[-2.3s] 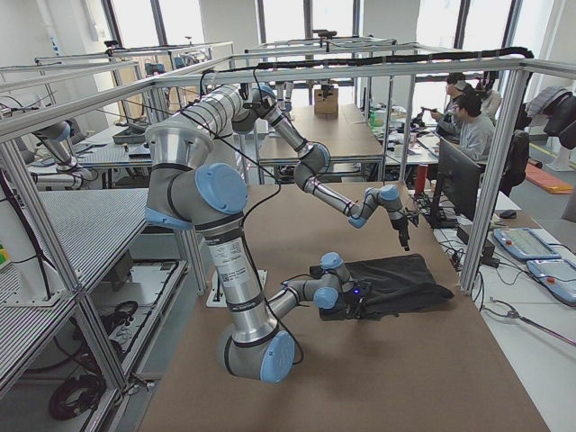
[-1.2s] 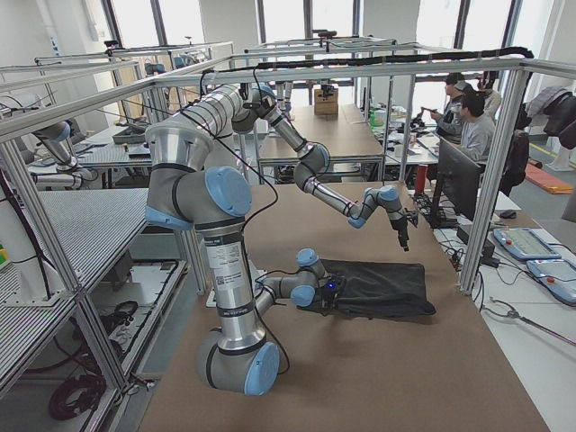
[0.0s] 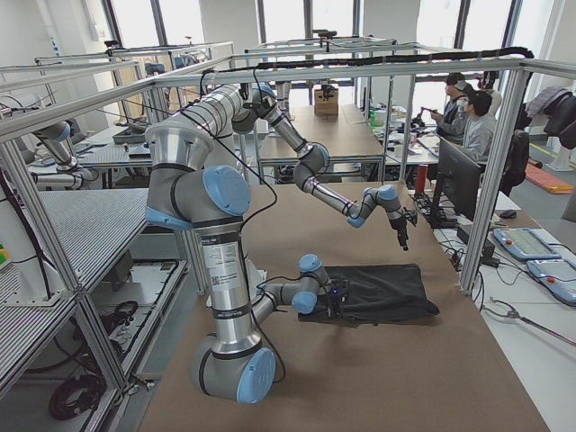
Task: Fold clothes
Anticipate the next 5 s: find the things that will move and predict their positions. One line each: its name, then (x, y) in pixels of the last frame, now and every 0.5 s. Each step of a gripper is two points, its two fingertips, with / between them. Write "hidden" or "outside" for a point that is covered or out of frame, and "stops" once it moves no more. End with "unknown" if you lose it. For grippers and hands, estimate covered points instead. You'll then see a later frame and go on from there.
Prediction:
black T-shirt: (368, 294) (368, 294) (368, 294) (368, 294) (368, 294) (368, 294) (368, 294) (363, 297) (360, 299) stops
left gripper: (332, 320)/(334, 316) (333, 314)/(335, 310) (319, 309)/(322, 306) (313, 310)/(316, 307) (311, 310)/(314, 307) (311, 308)/(314, 306) (311, 306)/(314, 304) (303, 316)/(306, 315) (303, 317)/(306, 315) (305, 314)/(309, 312) (313, 308)/(316, 305)
right gripper: (404, 251)/(408, 249) (404, 251)/(408, 249) (404, 251)/(408, 249) (404, 251)/(407, 249) (403, 251)/(407, 250) (402, 252)/(406, 250) (401, 253)/(405, 251) (401, 254)/(404, 252) (400, 254)/(404, 252) (399, 254)/(403, 252) (389, 256)/(393, 253)

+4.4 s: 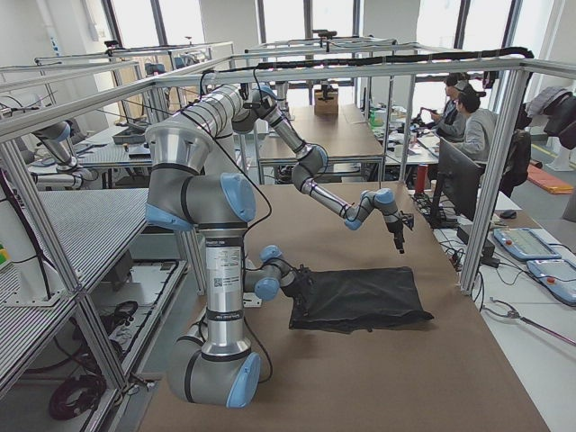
left gripper: (304, 315)/(308, 312) (312, 309)/(315, 306) (317, 305)/(321, 302) (319, 306)/(323, 303) (320, 306)/(323, 303) (320, 306)/(323, 303) (320, 306)/(323, 304) (320, 306)/(323, 304) (319, 310)/(323, 308) (319, 323)/(322, 321) (315, 327)/(319, 324)
right gripper: (400, 254)/(404, 252) (390, 255)/(394, 253) (371, 259)/(375, 256) (332, 266)/(335, 263) (312, 269)/(315, 266) (298, 271)/(301, 268) stops

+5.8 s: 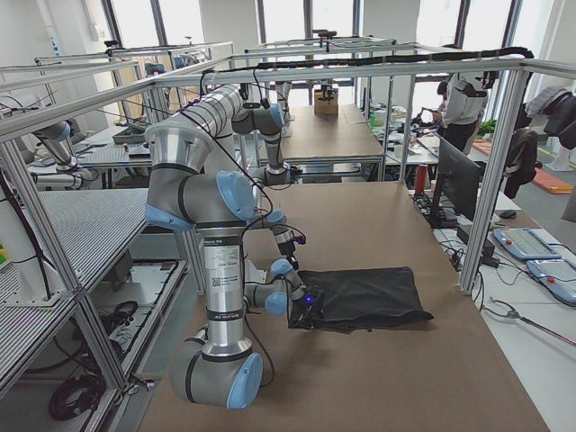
left gripper: (310, 329)/(313, 327) (309, 329)/(312, 327) (308, 321)/(311, 319) (307, 312)/(310, 310) (314, 302)/(317, 300) (322, 292)/(324, 290) (339, 291)/(342, 289) (362, 303)/(365, 300) (372, 310)/(374, 308) (360, 308)/(363, 304) (350, 305)/(353, 301)
right gripper: (296, 272)/(300, 269) (297, 272)/(299, 270) (297, 268)/(299, 267) (297, 264)/(300, 262) (308, 252)/(310, 250) (320, 238)/(322, 236) (343, 235)/(346, 233) (372, 249)/(375, 247) (387, 260)/(390, 258) (386, 256)/(390, 254) (385, 252)/(389, 250)

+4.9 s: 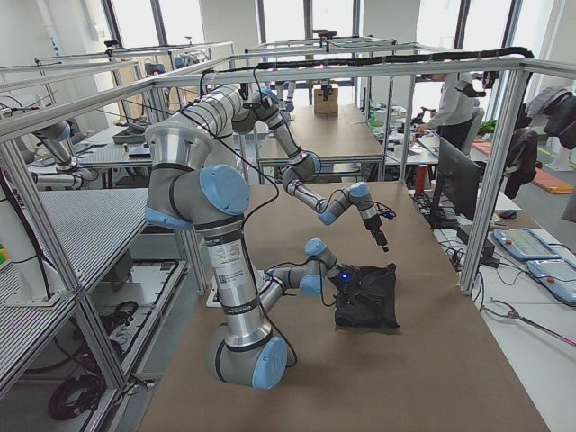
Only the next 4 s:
left gripper: (350, 305)/(354, 301) (363, 308)/(366, 304) (381, 312)/(384, 309) (398, 316)/(401, 314) (402, 318)/(405, 315) (412, 351)/(416, 347) (427, 398)/(431, 394) outside outside
right gripper: (385, 252)/(389, 250) (385, 252)/(388, 250) (384, 252)/(388, 250) (383, 252)/(387, 249) (381, 251)/(384, 248) (373, 235)/(376, 233) (362, 213)/(365, 212) (356, 198)/(358, 196) (349, 182)/(352, 180)

